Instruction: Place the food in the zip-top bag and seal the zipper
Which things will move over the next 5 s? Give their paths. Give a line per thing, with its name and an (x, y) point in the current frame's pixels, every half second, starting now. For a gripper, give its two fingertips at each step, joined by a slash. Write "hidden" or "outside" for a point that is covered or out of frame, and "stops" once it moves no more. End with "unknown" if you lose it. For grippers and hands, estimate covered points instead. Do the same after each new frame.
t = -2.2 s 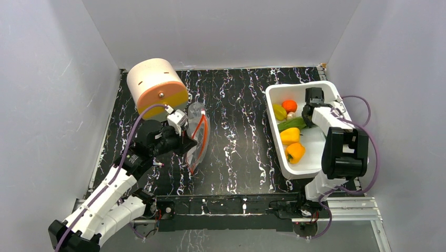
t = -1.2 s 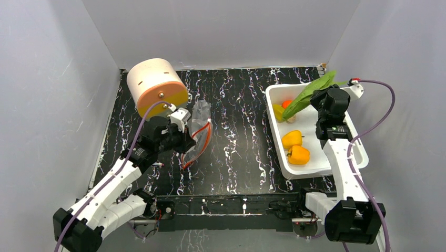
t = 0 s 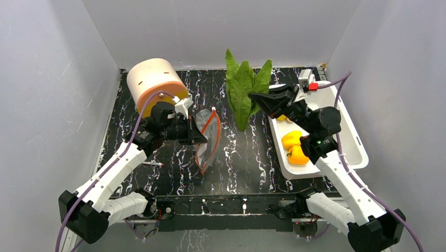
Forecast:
green leafy vegetable: (245, 88) (225, 97) (210, 104) (204, 100) (205, 100) (208, 100) (213, 119) (217, 138) (217, 145) (221, 153) (210, 157)
clear zip-top bag with orange zipper: (208, 139) (211, 142) (216, 146) (216, 146) (215, 146) (214, 145) (213, 146) (212, 148) (214, 150) (219, 150) (218, 149)
robot's left gripper: (207, 141)/(207, 141) (210, 139)/(210, 139) (212, 139)/(212, 139) (213, 139)/(213, 139) (213, 140)/(213, 140) (213, 140)/(213, 140) (214, 142)/(214, 142) (215, 144)/(215, 144) (214, 147)/(214, 147) (217, 144)/(217, 144) (207, 129)/(214, 132)
robot's right gripper: (250, 93)/(250, 92) (223, 110)/(223, 109) (218, 109)/(218, 108) (213, 103)/(213, 102) (213, 100)/(214, 100) (217, 106)/(217, 105) (221, 135)/(222, 134) (221, 145)/(221, 139) (226, 143)/(226, 143) (224, 153)/(224, 153) (217, 155)/(217, 155)

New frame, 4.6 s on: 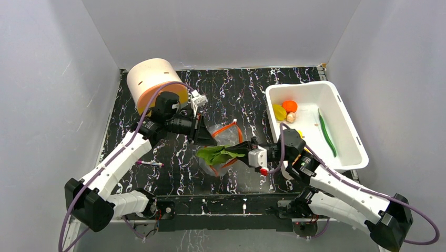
green leafy vegetable: (218, 155) (209, 158) (212, 144) (213, 139) (213, 139) (214, 141) (214, 140) (219, 143) (223, 146) stops
clear zip-top bag with orange zipper: (220, 150) (218, 149) (220, 142) (220, 141) (221, 141) (222, 141) (222, 141) (223, 143) (224, 145) stops
robot's left gripper: (217, 144)/(217, 144) (208, 129)/(214, 132) (185, 134)/(193, 135) (191, 140)/(197, 138) (196, 141)/(200, 139) (199, 138)/(199, 138) (199, 131)/(199, 131) stops
robot's right gripper: (224, 153)/(224, 153) (217, 155)/(217, 155) (219, 140)/(219, 140) (218, 141)/(218, 141) (218, 142)/(218, 142) (219, 144)/(219, 144) (221, 140)/(221, 140) (226, 139)/(226, 139) (226, 138)/(226, 138) (221, 144)/(225, 137) (215, 138)/(219, 132)

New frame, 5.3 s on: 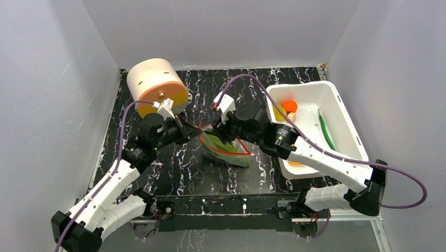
green leafy vegetable: (225, 148) (225, 148) (226, 142) (224, 137) (211, 141) (210, 141) (209, 136) (207, 130) (205, 129) (204, 131) (204, 134)
clear zip-top bag with orange zipper: (226, 147) (226, 146) (226, 140) (224, 135) (214, 136) (212, 135) (210, 131) (208, 127) (207, 128) (205, 130) (205, 135)
robot's left gripper: (201, 131)/(201, 131) (202, 131)/(202, 131) (201, 126)/(201, 126) (206, 105)/(206, 105) (198, 106)/(209, 104) (202, 120)/(213, 120) (201, 119)/(208, 120) (197, 112)/(197, 112) (197, 116)/(197, 116) (199, 124)/(199, 124) (197, 131)/(197, 131)
robot's right gripper: (212, 131)/(217, 124) (223, 131)/(232, 122) (231, 126)/(231, 126) (221, 128)/(221, 128) (216, 128)/(216, 128) (212, 127)/(212, 127) (213, 125)/(213, 125) (222, 123)/(222, 123) (218, 129)/(222, 129) (228, 116)/(239, 115) (268, 101)/(282, 103)

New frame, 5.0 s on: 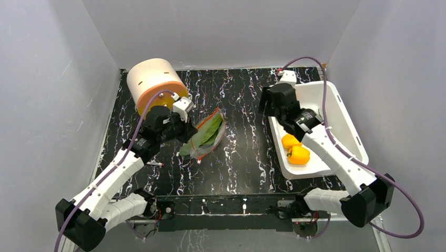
yellow bell pepper: (293, 139) (293, 139) (293, 139) (292, 139) (291, 139) (291, 138) (293, 135) (298, 128) (293, 121) (275, 120) (256, 118)
robot's left gripper: (197, 130)/(197, 130) (196, 130)/(196, 130) (196, 130)/(196, 130) (196, 131)/(196, 131) (195, 130)/(195, 130) (194, 130)/(194, 130) (194, 130)/(194, 130) (194, 130)/(194, 130) (198, 129)/(198, 129) (200, 125)/(200, 125) (203, 122)/(203, 122)
robot's right gripper: (261, 103)/(274, 104) (292, 109)/(307, 116) (291, 121)/(307, 134) (290, 127)/(305, 141) (288, 128)/(302, 142) (289, 130)/(300, 140) (296, 125)/(306, 134) (301, 119)/(312, 127) (301, 106)/(313, 114) (282, 107)/(294, 113) (254, 109)/(264, 112)

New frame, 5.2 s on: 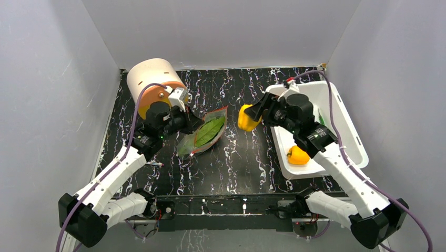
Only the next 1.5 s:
green leafy vegetable: (204, 134) (207, 139) (209, 142) (205, 139)
yellow bell pepper: (249, 118) (234, 122) (222, 127) (219, 136)
robot's right gripper: (247, 110)/(257, 113) (224, 115)/(234, 117) (219, 121)/(230, 125) (215, 129)/(228, 134)

